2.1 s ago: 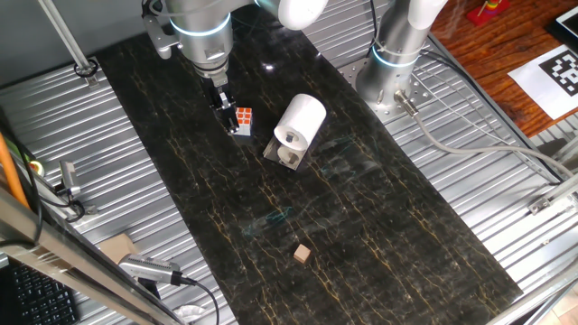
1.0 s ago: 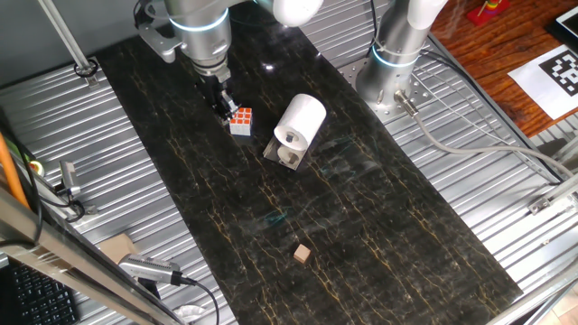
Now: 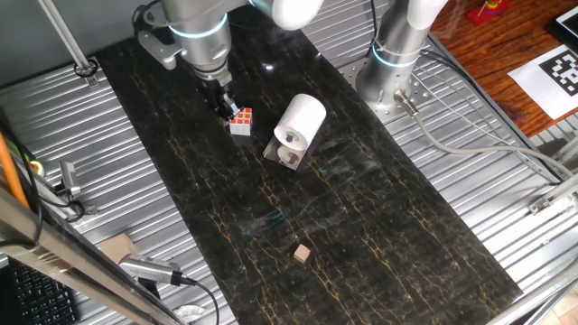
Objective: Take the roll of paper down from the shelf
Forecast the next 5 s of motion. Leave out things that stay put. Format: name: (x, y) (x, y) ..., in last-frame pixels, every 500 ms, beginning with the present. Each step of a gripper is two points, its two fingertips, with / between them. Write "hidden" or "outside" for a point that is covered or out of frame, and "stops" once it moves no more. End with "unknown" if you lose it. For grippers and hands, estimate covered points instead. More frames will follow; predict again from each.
gripper: (224, 122)/(224, 122) (243, 124)/(243, 124) (251, 125)/(251, 125) (252, 124)/(252, 124) (252, 124)/(252, 124) (251, 124)/(251, 124) (253, 123)/(253, 123) (265, 122)/(265, 122) (281, 112)/(281, 112) (285, 111)/(280, 109) (290, 112)/(275, 106)

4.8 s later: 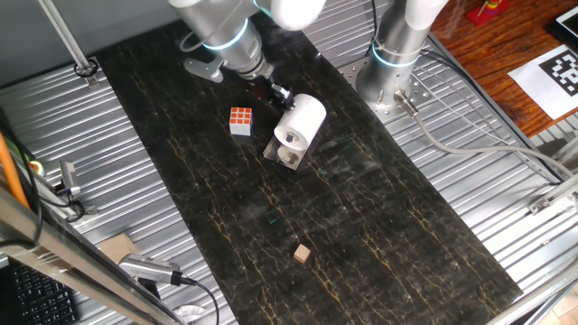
gripper: (287, 112)/(278, 109) (291, 113)/(272, 105) (290, 112)/(271, 104) (291, 113)/(270, 103) (291, 112)/(268, 105) (291, 112)/(269, 104) (292, 112)/(270, 105) (297, 120)/(274, 112) (297, 125)/(275, 116) (299, 129)/(276, 120) (298, 130)/(278, 121)

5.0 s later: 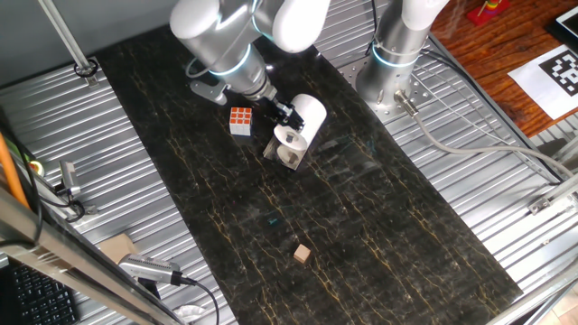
white paper roll: (300, 122) (301, 122) (302, 123) (304, 124) (304, 126) (303, 127) (298, 131) (289, 139) stops
gripper: (298, 130)/(278, 121) (295, 129)/(282, 123) (296, 130)/(284, 123) (299, 131)/(286, 124) (300, 132)/(287, 125) (299, 133)/(286, 126) (291, 136)/(278, 129) (284, 146)/(271, 138) (283, 149)/(270, 142) (281, 149)/(269, 142) (282, 144)/(269, 137)

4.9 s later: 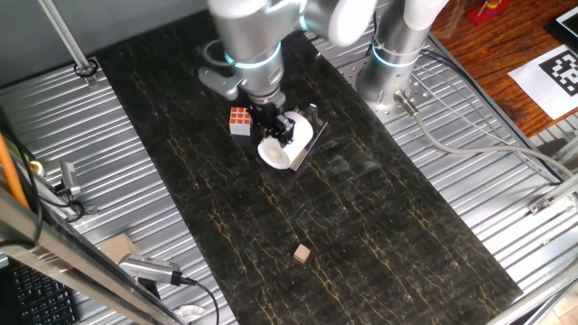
white paper roll: (285, 140) (285, 140) (285, 141) (284, 141) (285, 140) (285, 142) (285, 141) (278, 151) (271, 162) (264, 172) (250, 191)
gripper: (282, 144)/(269, 137) (281, 146)/(268, 138) (281, 145)/(269, 137) (281, 145)/(269, 137) (281, 144)/(269, 137) (281, 145)/(269, 136) (280, 144)/(270, 137) (273, 150)/(263, 143) (263, 163)/(252, 155) (258, 174)/(248, 165) (260, 174)/(247, 164)

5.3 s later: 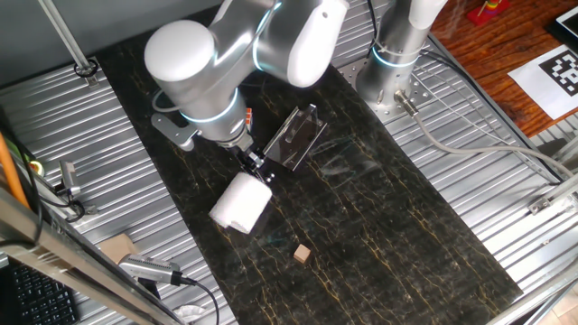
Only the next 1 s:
gripper: (262, 176)/(244, 161) (262, 175)/(248, 160) (280, 153)/(277, 150)

